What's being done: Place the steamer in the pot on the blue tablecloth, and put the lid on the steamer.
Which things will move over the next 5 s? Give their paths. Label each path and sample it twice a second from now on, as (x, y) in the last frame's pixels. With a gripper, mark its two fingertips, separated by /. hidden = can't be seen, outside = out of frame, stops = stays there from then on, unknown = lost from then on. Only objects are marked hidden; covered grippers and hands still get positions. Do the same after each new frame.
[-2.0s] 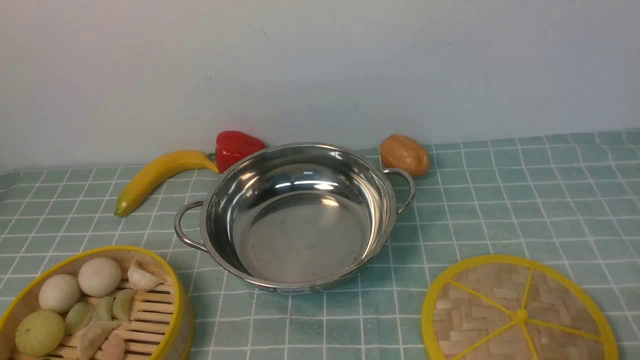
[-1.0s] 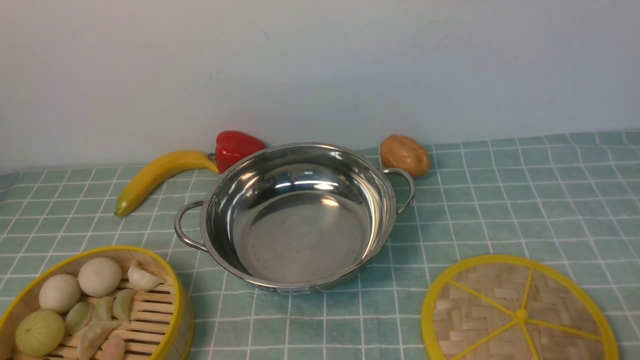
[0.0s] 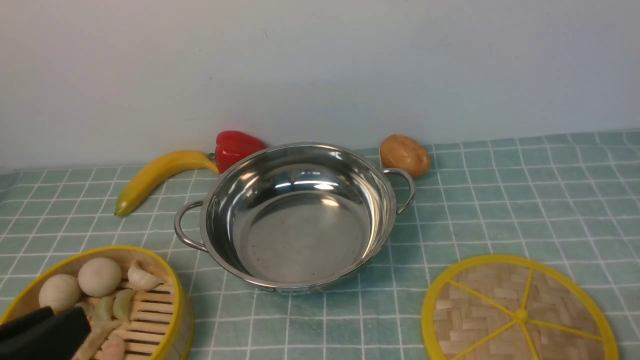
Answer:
yellow-rimmed bamboo steamer with food: (94, 320) (94, 320) (94, 320) (94, 320) (92, 320) (75, 306) (125, 201) (293, 158) (292, 207) (295, 216) (297, 216)
robot's left gripper: (50, 316)/(74, 316) (61, 335)/(85, 340) (131, 323)/(151, 324) (164, 335)/(181, 339) (166, 350)/(180, 353) (142, 348)/(144, 348) (149, 170)/(151, 172) (300, 209)/(300, 211) (307, 255)/(308, 257) (302, 242)/(311, 269) (254, 86)/(285, 128)

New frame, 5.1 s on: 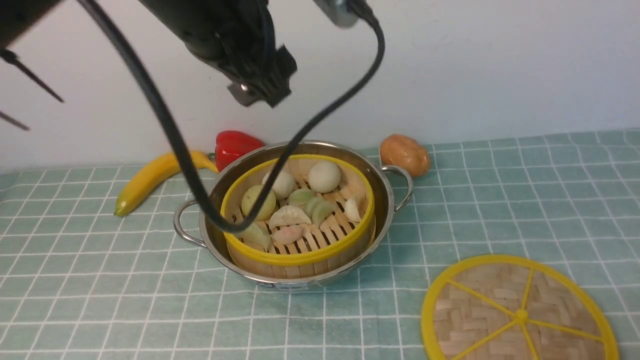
robot's left gripper: (241, 51)/(277, 94) outside/(259, 44) outside outside outside/(45, 352) outside stops
robot's right gripper: outside outside outside outside outside outside outside outside outside outside (574, 289)/(592, 281)

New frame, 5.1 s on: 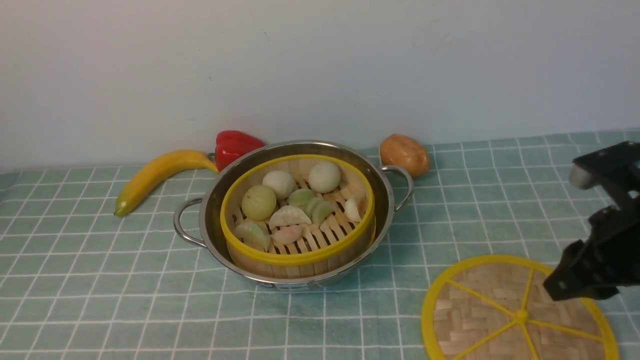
yellow-rimmed woven lid: (520, 319) (520, 319) (520, 319) (518, 308) (460, 192) (338, 169) (307, 172) (302, 172) (297, 174) (296, 181) (294, 185)
robot's right gripper: (556, 292)/(573, 284) (516, 308)/(531, 296) (516, 325)/(531, 314) (520, 325)/(530, 319) (497, 182)/(508, 176) (346, 154)/(353, 144) (313, 171)/(319, 161) (310, 166)/(316, 156) (306, 165)/(312, 155) (303, 173)/(308, 163) (295, 171)/(300, 160)

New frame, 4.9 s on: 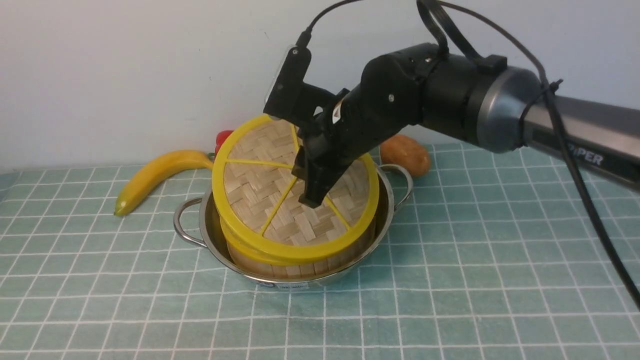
yellow-rimmed woven lid: (295, 187) (292, 178) (292, 172) (294, 173) (295, 173) (296, 179) (297, 187) (298, 186) (295, 179) (290, 165) (296, 168)
robot's right gripper: (300, 173)/(304, 162) (289, 166)/(293, 155) (314, 153)/(321, 143) (323, 157)/(329, 146) (305, 164)/(310, 154) (300, 170)/(306, 160) (301, 171)/(305, 161) (303, 171)/(307, 160) (302, 168)/(306, 157) (298, 163)/(302, 152) (302, 134)/(307, 123)

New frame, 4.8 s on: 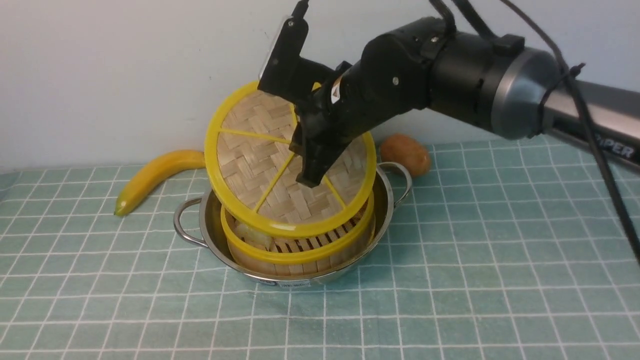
yellow-rimmed bamboo steamer with food: (298, 214) (298, 214) (298, 214) (297, 213) (296, 212) (294, 210) (293, 209) (292, 207) stops
yellow-rimmed woven lid: (290, 158) (306, 184) (298, 177) (295, 185) (294, 190) (293, 195) (292, 200) (291, 196) (289, 189) (288, 182) (287, 178)
two-handled steel pot: (295, 213) (295, 213) (295, 213) (295, 212) (294, 211) (293, 209) (292, 208) (291, 206) stops
robot's right gripper: (298, 148)/(303, 137) (312, 168)/(317, 157) (302, 165)/(307, 154) (298, 170)/(302, 159) (292, 165)/(296, 154) (289, 170)/(293, 159) (288, 180)/(292, 169) (287, 174)/(290, 163) (286, 167)/(289, 156) (286, 164)/(290, 153) (286, 160)/(290, 149)

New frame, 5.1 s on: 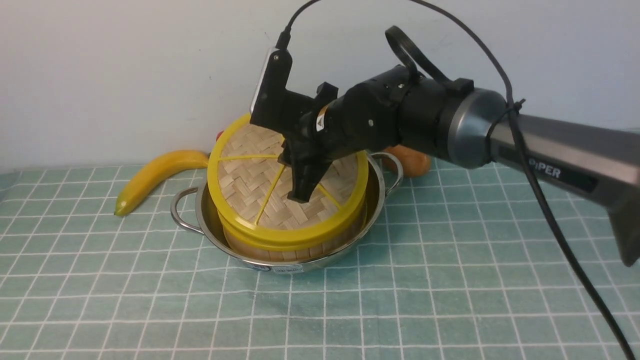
yellow-rimmed woven lid: (287, 178) (287, 181) (288, 187) (291, 192) (291, 192) (291, 192) (287, 190) stops
robot's right gripper: (286, 160)/(289, 149) (284, 163)/(288, 152) (283, 166)/(287, 155) (284, 176)/(297, 143) (286, 167)/(294, 150) (293, 166)/(294, 165) (287, 161)/(288, 159) (279, 163)/(287, 152) (274, 174)/(288, 157) (277, 165)/(283, 158) (275, 167)/(284, 156)

